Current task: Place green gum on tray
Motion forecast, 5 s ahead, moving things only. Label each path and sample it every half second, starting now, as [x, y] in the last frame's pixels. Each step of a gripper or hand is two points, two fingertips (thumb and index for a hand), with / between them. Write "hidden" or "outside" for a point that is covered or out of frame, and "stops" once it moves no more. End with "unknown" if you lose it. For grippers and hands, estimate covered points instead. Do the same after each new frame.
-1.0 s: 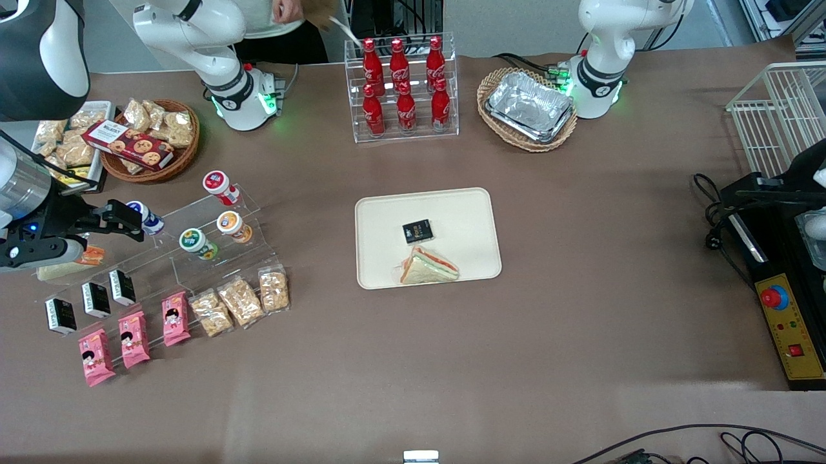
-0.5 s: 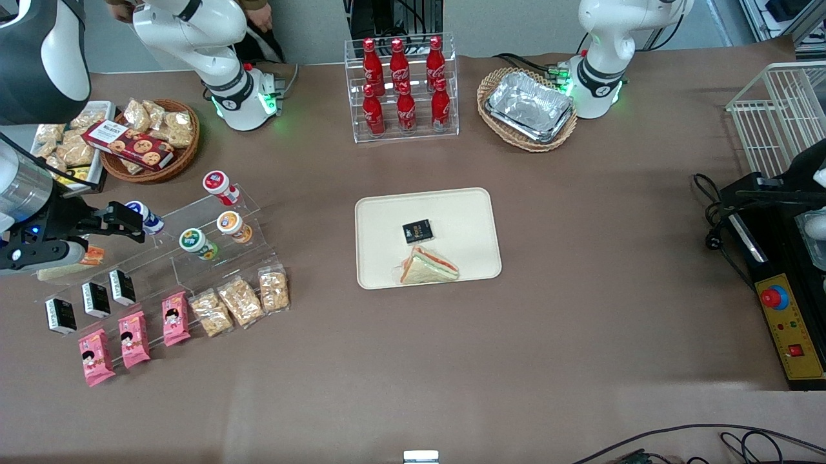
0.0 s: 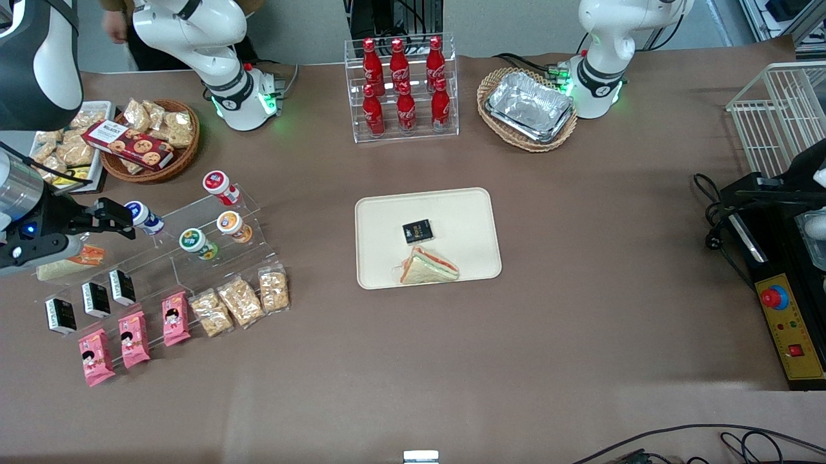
green-lidded gum bottle: [197, 244] [197, 244] [197, 244] [197, 244] [197, 244] [197, 244] [193, 245] [187, 245] [176, 231] [192, 218] [271, 211]
bystander's hand: [125, 35]/[119, 43] [163, 54]/[168, 62] outside outside outside outside outside outside outside outside outside
gripper: [83, 250]/[134, 235] [104, 236]/[150, 222] [143, 243]/[183, 230] [163, 246]/[201, 233] [177, 249]/[213, 236] [183, 247]/[216, 236] [191, 246]/[212, 239] [171, 249]/[194, 241] [134, 231]/[161, 222] [190, 211]/[217, 205] [313, 186]/[339, 187]

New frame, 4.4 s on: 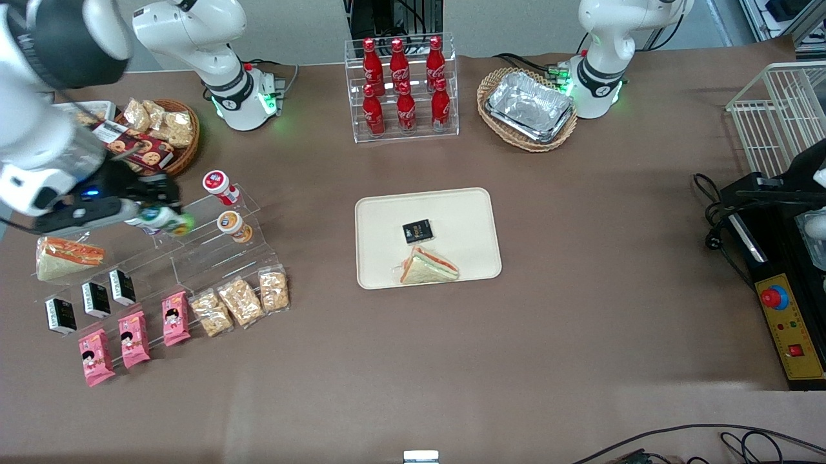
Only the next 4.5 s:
green-lidded gum bottle: [169, 220] [248, 213] [327, 205] [377, 205] [387, 213] stops
bystander's hand: outside outside outside outside [21, 61]/[24, 70] [29, 62]/[33, 71] [36, 63]/[43, 72] [39, 69]/[46, 78] [35, 73]/[41, 82] outside
gripper: [154, 218]/[182, 211] [283, 187]/[310, 187] [350, 195]/[372, 199] [372, 200]/[391, 205] [377, 207]/[396, 212] [372, 205]/[402, 214] [373, 207]/[403, 216] [357, 188]/[394, 200] [285, 193]/[328, 198] [191, 227]/[236, 218]

